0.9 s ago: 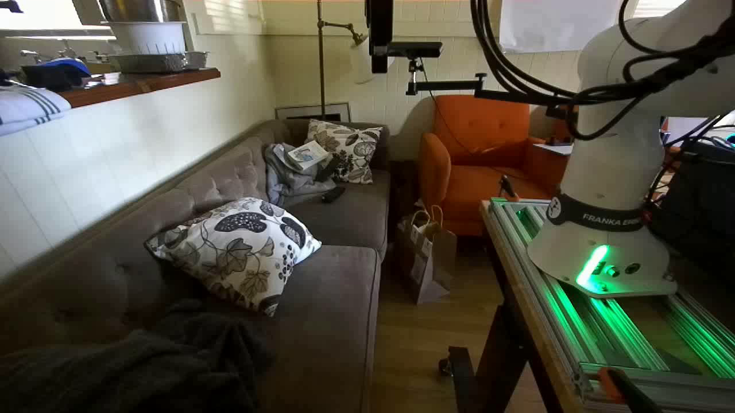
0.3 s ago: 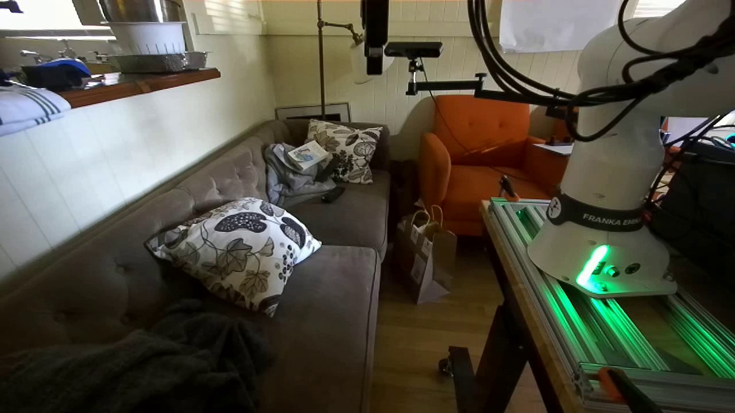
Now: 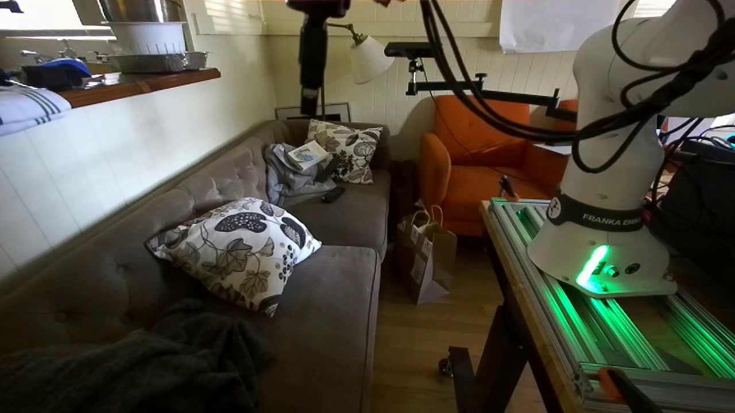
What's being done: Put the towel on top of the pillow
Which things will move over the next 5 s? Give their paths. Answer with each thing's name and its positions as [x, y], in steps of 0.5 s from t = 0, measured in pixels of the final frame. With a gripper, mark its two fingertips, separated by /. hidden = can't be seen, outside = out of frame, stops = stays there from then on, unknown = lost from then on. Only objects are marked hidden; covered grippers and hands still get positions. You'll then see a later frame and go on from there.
dark gray towel: [152, 367] [152, 367] [152, 367] [152, 367] [152, 367] [152, 367] [152, 367] [152, 367] [132, 359] [106, 345] [98, 352]
gripper: [306, 94]/[304, 114] [196, 191]/[192, 218] [102, 281]/[97, 316] [86, 290]/[79, 326] [82, 297]/[83, 332] [67, 339]/[74, 375] [78, 384]/[83, 402] [73, 394]/[74, 398] outside outside outside

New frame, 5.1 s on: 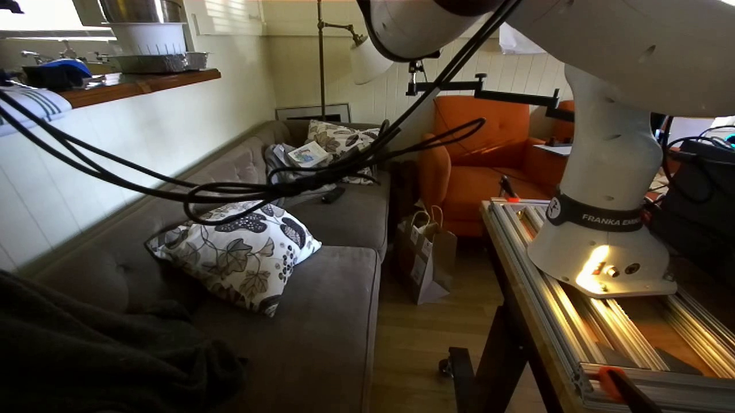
dark gray towel: [97, 356] [85, 357] [64, 353] [54, 342] [70, 284] [103, 213] [136, 200] [169, 205] [202, 231] [216, 241] [217, 257]
gripper: outside outside outside outside outside outside outside [185, 10]/[183, 13] [265, 66]/[264, 69] [296, 101]/[295, 104] [261, 83]/[259, 101]

